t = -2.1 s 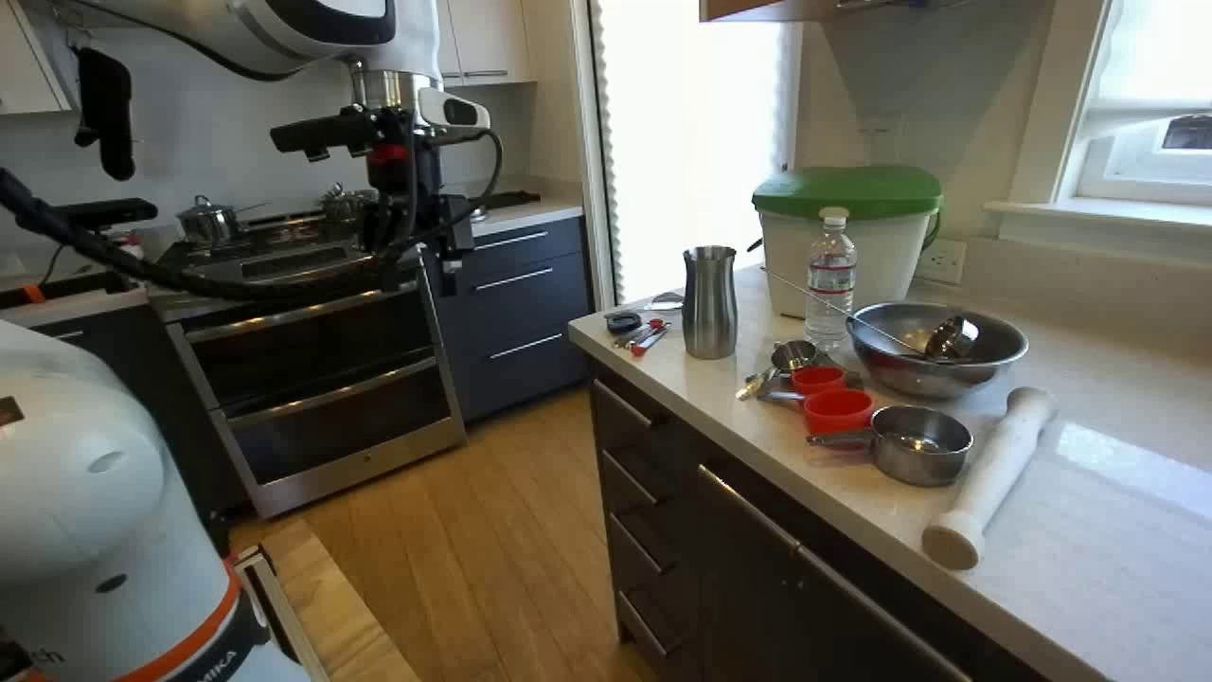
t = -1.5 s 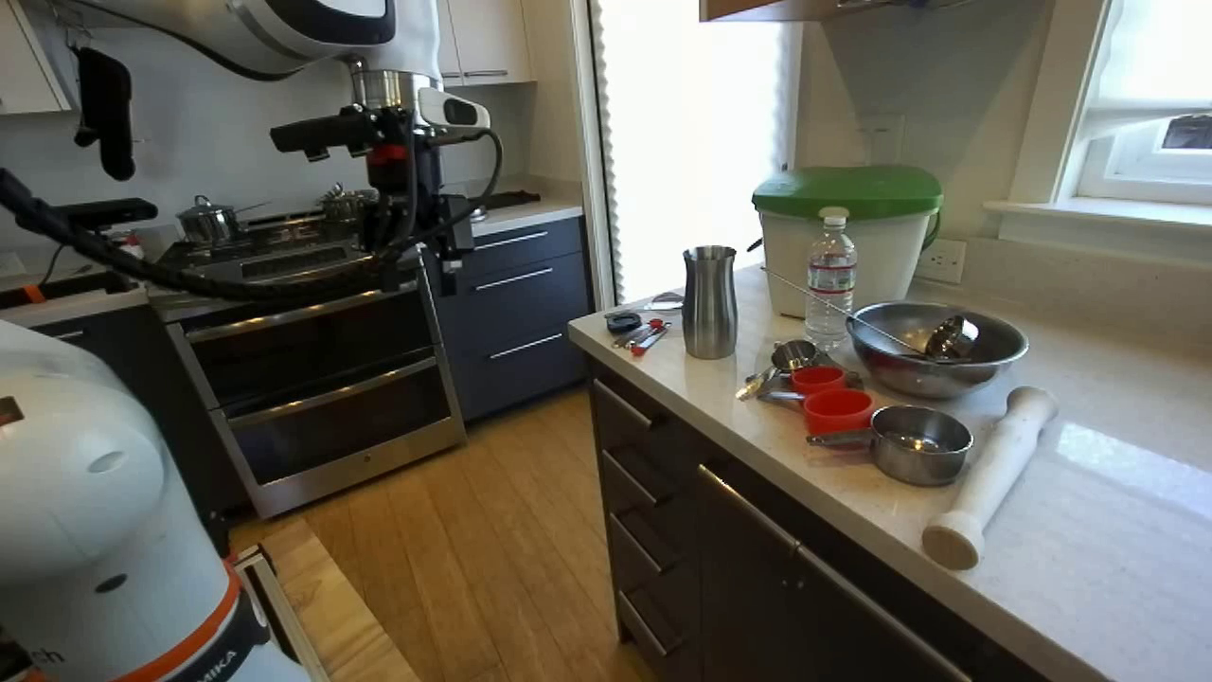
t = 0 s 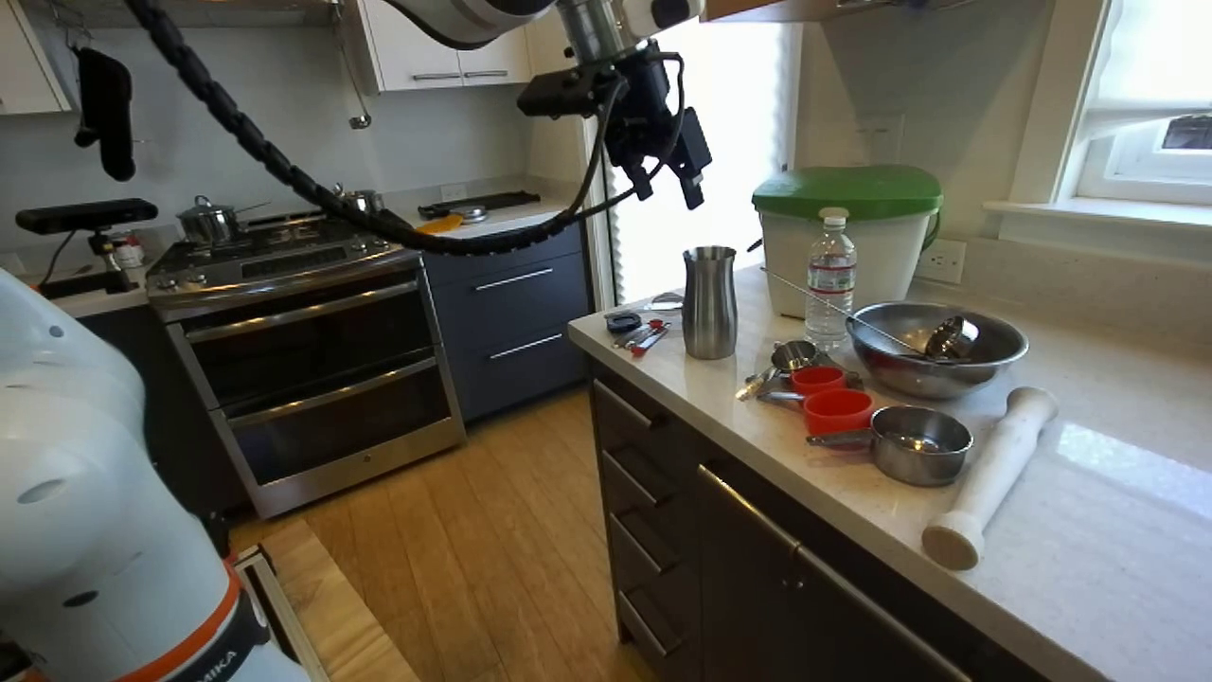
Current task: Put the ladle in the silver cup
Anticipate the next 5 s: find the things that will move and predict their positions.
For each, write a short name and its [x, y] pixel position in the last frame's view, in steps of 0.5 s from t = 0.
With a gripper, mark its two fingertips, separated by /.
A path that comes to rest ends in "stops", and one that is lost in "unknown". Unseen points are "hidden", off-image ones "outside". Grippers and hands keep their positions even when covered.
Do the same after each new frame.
gripper: [698, 207]/[650, 200] [715, 233]/[673, 215] [714, 242]/[679, 214] [719, 258]/[701, 211] [765, 293]/[764, 236] [766, 293]/[770, 235] [761, 316]/[777, 259] [776, 305]/[807, 249] [777, 309]/[813, 256] [780, 305]/[815, 256] [783, 296]/[805, 265]

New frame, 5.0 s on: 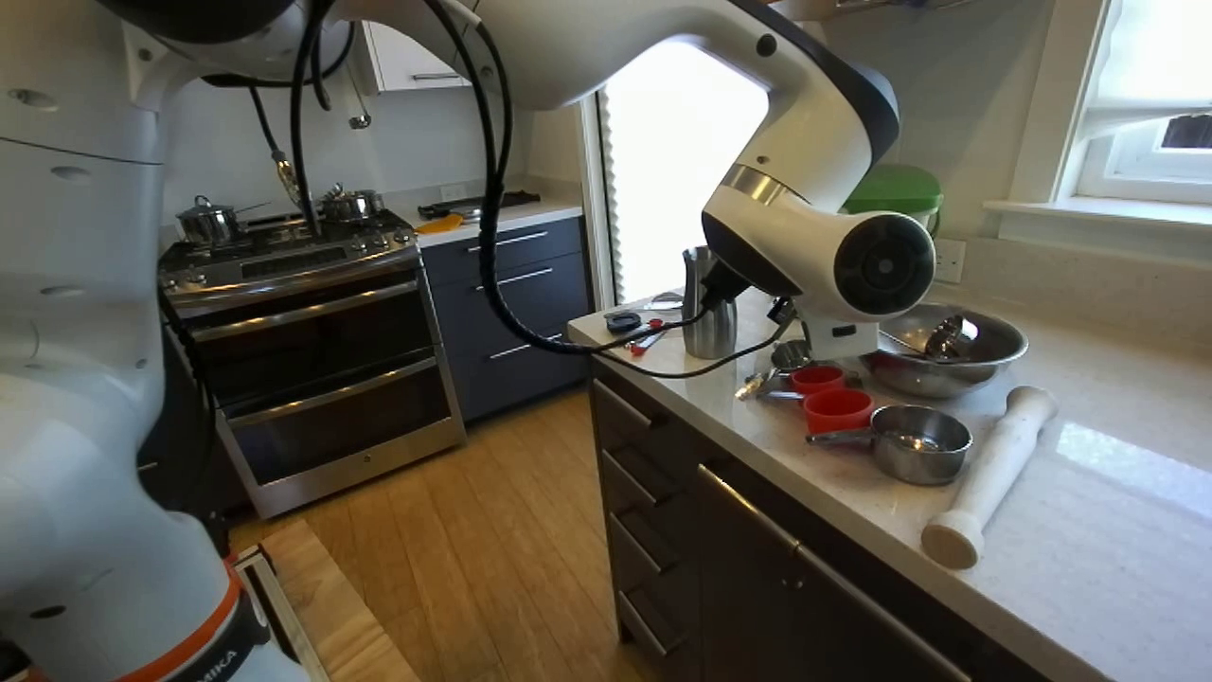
metal ladle: [877, 320] [877, 320] [881, 313] [885, 306] [885, 292] [845, 233] [748, 170] [655, 146] [613, 136] [603, 121] [592, 116]
gripper: [783, 296]/[805, 265] [785, 297]/[800, 275] [796, 286]/[798, 284] [801, 284]/[802, 282] [805, 257]/[806, 254] [769, 210]/[770, 208] [666, 142]/[668, 139] [565, 113]/[566, 109] [539, 108]/[540, 105] [537, 94]/[539, 91] [524, 74]/[525, 71]

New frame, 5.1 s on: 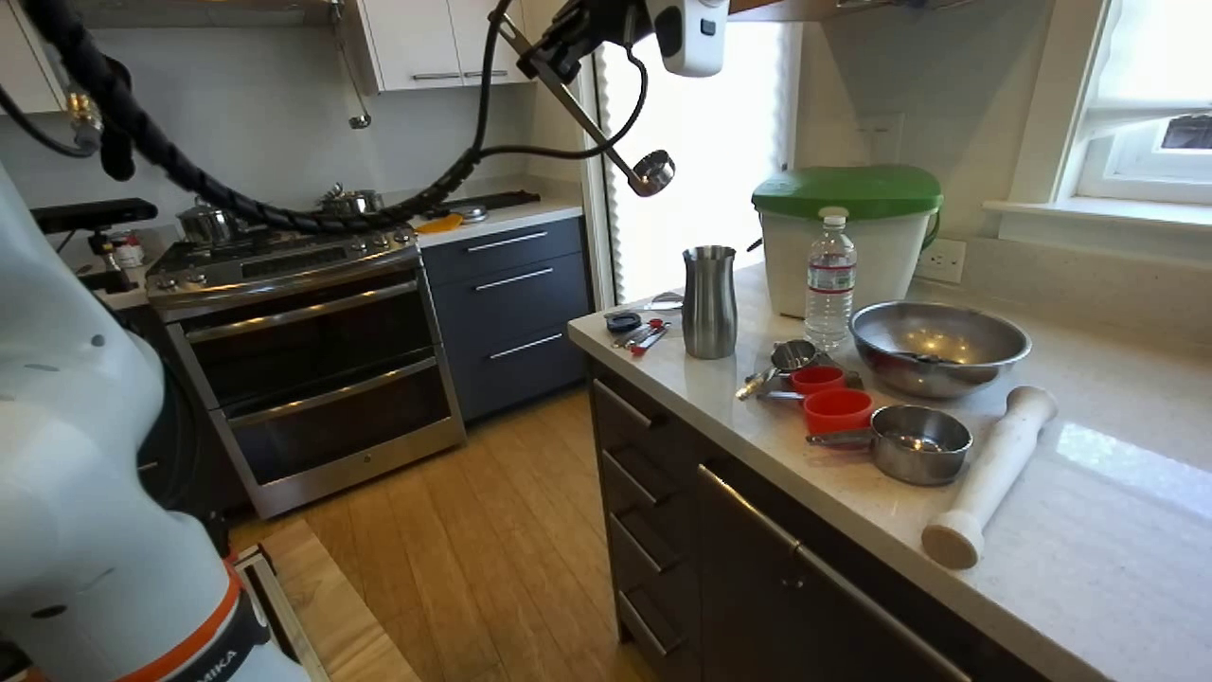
metal ladle: [591, 116] [614, 133] [646, 138] [661, 150] [672, 159] [670, 164] [673, 169] [674, 173] [672, 178] stops
gripper: [525, 75]/[526, 72] [558, 90]/[559, 88] [595, 94]/[596, 93] [619, 104]/[620, 103] [628, 110]/[630, 109] [628, 115]/[630, 114] [631, 121]/[633, 120] [633, 127]/[634, 126] [632, 133]/[634, 132] stops

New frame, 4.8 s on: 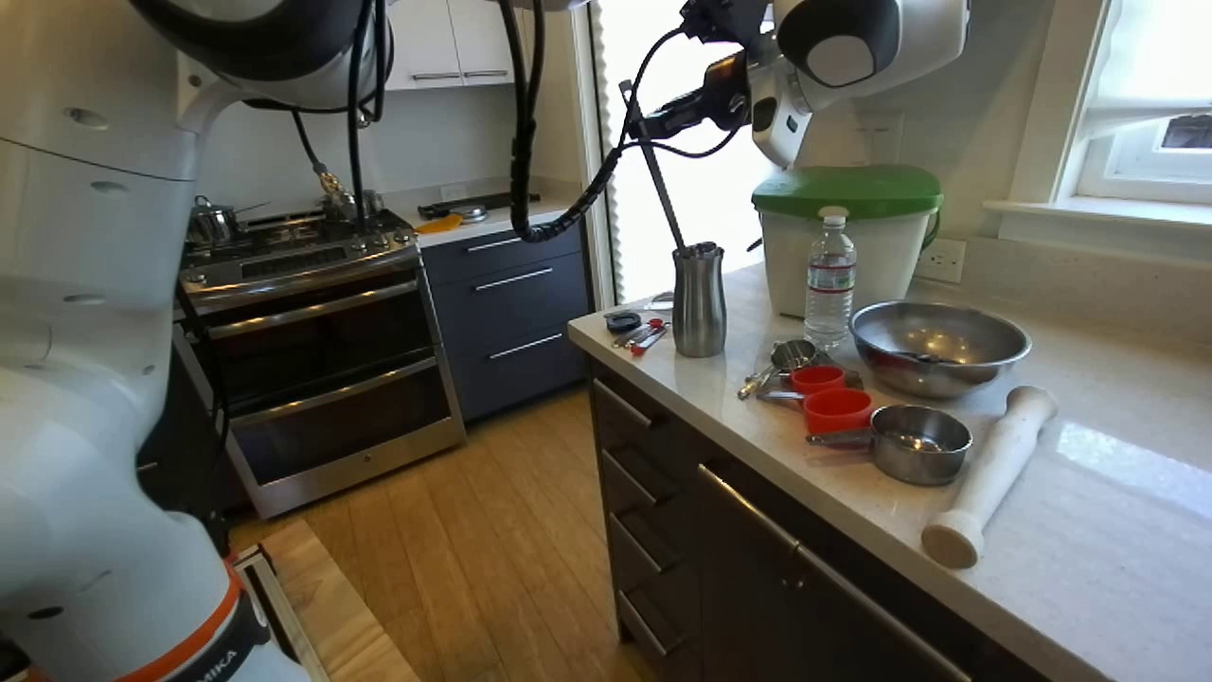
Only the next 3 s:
gripper: [630, 137]/[631, 136] [627, 135]/[635, 129] [622, 126]/[649, 106] [614, 72]/[644, 41] [624, 11]/outside outside outside

